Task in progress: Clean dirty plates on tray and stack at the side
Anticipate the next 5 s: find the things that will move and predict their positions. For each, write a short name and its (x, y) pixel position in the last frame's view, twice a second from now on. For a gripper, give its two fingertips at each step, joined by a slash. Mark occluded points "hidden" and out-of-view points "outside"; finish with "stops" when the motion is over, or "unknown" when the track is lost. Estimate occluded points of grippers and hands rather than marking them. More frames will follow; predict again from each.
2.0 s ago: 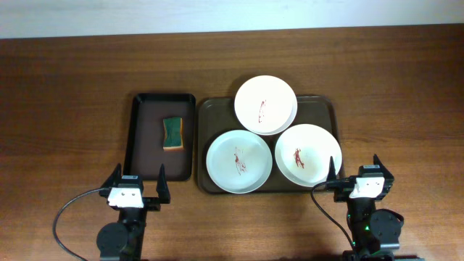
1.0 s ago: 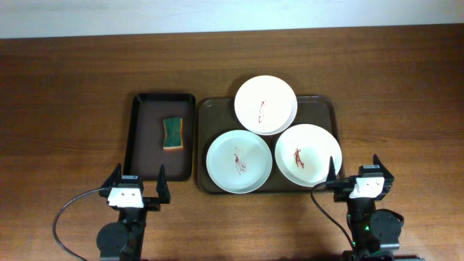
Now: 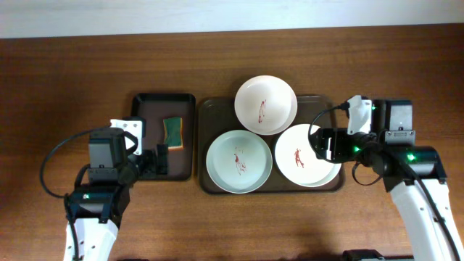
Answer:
green and orange sponge: (173, 133) (173, 133) (173, 133) (173, 133) (173, 133) (172, 124) (166, 97) (160, 73) (158, 78) (172, 124) (196, 145)
robot's left gripper: (130, 147)/(167, 147) (145, 132)/(175, 131) (164, 133)/(186, 133) (167, 133)/(188, 133) (173, 131)/(176, 131) (175, 132)/(175, 132) (164, 107)/(164, 107) (157, 72)/(157, 72) (151, 67)/(151, 67) (169, 122)/(169, 122) (192, 142)/(192, 142)
robot's right gripper: (312, 138)/(346, 137) (267, 161)/(284, 162) (266, 165)/(273, 166) (270, 165)/(270, 165) stops

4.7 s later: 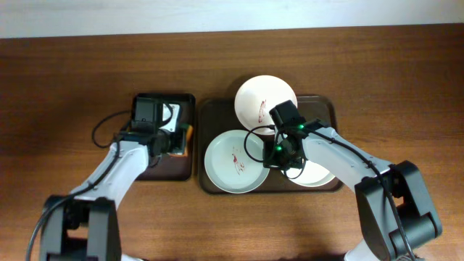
green and orange sponge: (182, 140) (206, 148) (230, 156) (230, 152) (215, 141) (182, 142) (179, 142) (176, 138) (173, 137) stops
pale blue plate: (237, 162) (237, 162) (237, 162) (237, 161) (236, 159) (235, 161) (233, 162) (233, 162) (233, 162) (233, 162) (249, 146)
robot's left gripper: (182, 138)/(182, 138) (191, 134)/(191, 134) (236, 145)/(236, 145) (241, 159)/(241, 159) (215, 139)/(215, 139) (174, 144)/(185, 145) (171, 140)/(188, 141) (168, 141)/(186, 141) (157, 143)/(178, 143) (160, 136)/(182, 136) (160, 139)/(183, 139)
robot's right gripper: (269, 164)/(269, 164) (269, 164)/(269, 164) (269, 164)/(269, 164) (269, 164)/(269, 164) (265, 165)/(273, 166) (268, 165)/(271, 165) (262, 167)/(269, 167) (260, 167)/(272, 167) (260, 167)/(272, 167) (258, 163)/(269, 163) (267, 157)/(267, 157)

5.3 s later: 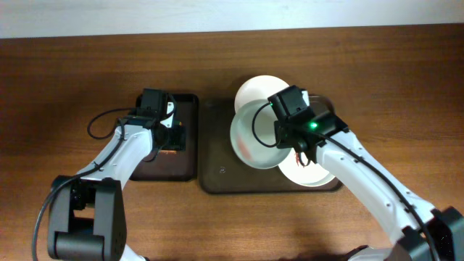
green and orange sponge: (171, 138) (171, 138) (171, 138) (171, 138) (171, 138) (171, 138) (171, 138) (171, 137) (171, 133) (170, 130) (167, 110)
pale blue plate: (262, 134) (265, 116) (302, 103) (365, 123) (375, 130) stops
pale pink plate: (265, 105) (265, 105) (265, 105) (265, 105) (265, 105) (265, 105) (259, 114) (248, 130) (242, 138) (236, 146) (235, 149)
robot's left gripper: (159, 139)/(183, 139) (159, 139)/(183, 139) (159, 139)/(184, 139) (160, 139)/(184, 140) (160, 139)/(184, 140) (160, 139)/(184, 140) (159, 140)/(184, 140) (161, 136)/(183, 137) (165, 130)/(180, 130) (173, 134)/(173, 134) (165, 108)/(165, 108)
robot's right gripper: (294, 130)/(294, 130) (298, 114)/(298, 113) (333, 110)/(333, 110) (407, 149)/(407, 149) (341, 105)/(356, 113) (288, 106)/(298, 106) (292, 108)/(292, 108) (265, 143)/(266, 143) stops

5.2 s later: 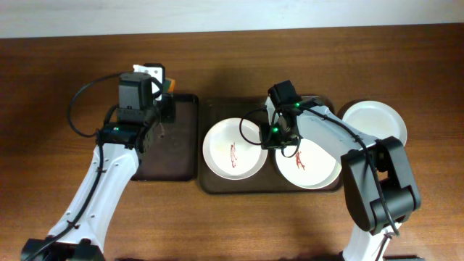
green and orange sponge: (165, 98) (159, 91) (157, 88) (163, 103) (169, 118) (202, 137) (242, 144) (233, 154) (193, 142) (174, 142) (175, 144)
pale pink plate: (235, 149) (235, 149) (235, 149) (236, 149) (236, 149) (236, 149) (236, 149) (237, 149) (236, 149) (236, 149) (262, 120)
robot's left gripper: (164, 96)/(164, 96) (153, 87)/(153, 87) (156, 87)/(156, 87) (160, 90)/(160, 90) (168, 115)/(168, 115) (203, 129)/(203, 129) (244, 141)/(244, 141) (233, 151)/(233, 151) (191, 126)/(191, 126) (164, 138)/(183, 136) (167, 139)/(182, 138)
robot's right gripper: (265, 144)/(265, 144) (265, 144)/(265, 144) (265, 144)/(265, 144) (266, 144)/(266, 144) (266, 144)/(266, 144) (266, 144)/(266, 144) (266, 145)/(266, 145) (267, 146)/(267, 146) (267, 146)/(267, 146) (267, 146)/(267, 146) (280, 116)/(280, 115)

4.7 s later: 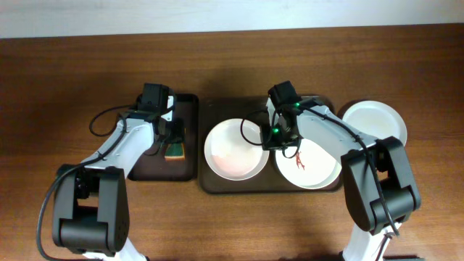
pale pink plate: (236, 149) (278, 101) (311, 98) (344, 94) (370, 122) (374, 129) stops
white plate: (309, 157) (309, 157) (309, 157) (309, 157) (309, 157) (309, 157) (309, 157) (303, 157) (270, 143) (254, 137) (254, 137)
robot's left gripper: (164, 134)/(183, 132) (166, 141)/(183, 140) (167, 141)/(185, 140) (167, 141)/(185, 140) (167, 141)/(185, 140) (167, 141)/(185, 140) (167, 141)/(185, 140) (167, 141)/(185, 140) (167, 141)/(185, 140) (170, 141)/(183, 140) (172, 140)/(181, 139)
robot's right gripper: (267, 146)/(267, 146) (311, 98)/(311, 98) (327, 75)/(327, 75) (374, 99)/(374, 99) (408, 135)/(413, 140) (334, 155)/(349, 163) (336, 173)/(349, 180) (326, 175)/(337, 180) (297, 147)/(297, 147) (283, 145)/(285, 146) (283, 146)/(285, 146)

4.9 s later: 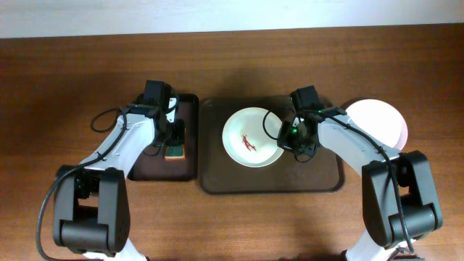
green and orange sponge: (175, 144) (175, 144) (175, 145) (173, 128) (173, 119) (184, 123) (195, 128) (213, 133) (241, 138) (242, 133) (244, 137)
robot's left gripper: (172, 138)/(180, 137) (178, 142)/(178, 142) (178, 144)/(178, 144) (174, 126)/(174, 126) (173, 117)/(173, 117) (166, 83)/(166, 83) (170, 106)/(170, 106) (207, 127)/(207, 127) (257, 132)/(257, 132) (236, 125)/(236, 125) (244, 130)/(244, 130)
robot's right gripper: (283, 145)/(285, 146) (283, 146)/(285, 146) (283, 146)/(285, 146) (284, 141)/(284, 141) (284, 136)/(287, 137) (283, 138)/(286, 139) (283, 139)/(283, 139) (280, 140)/(280, 141) stops

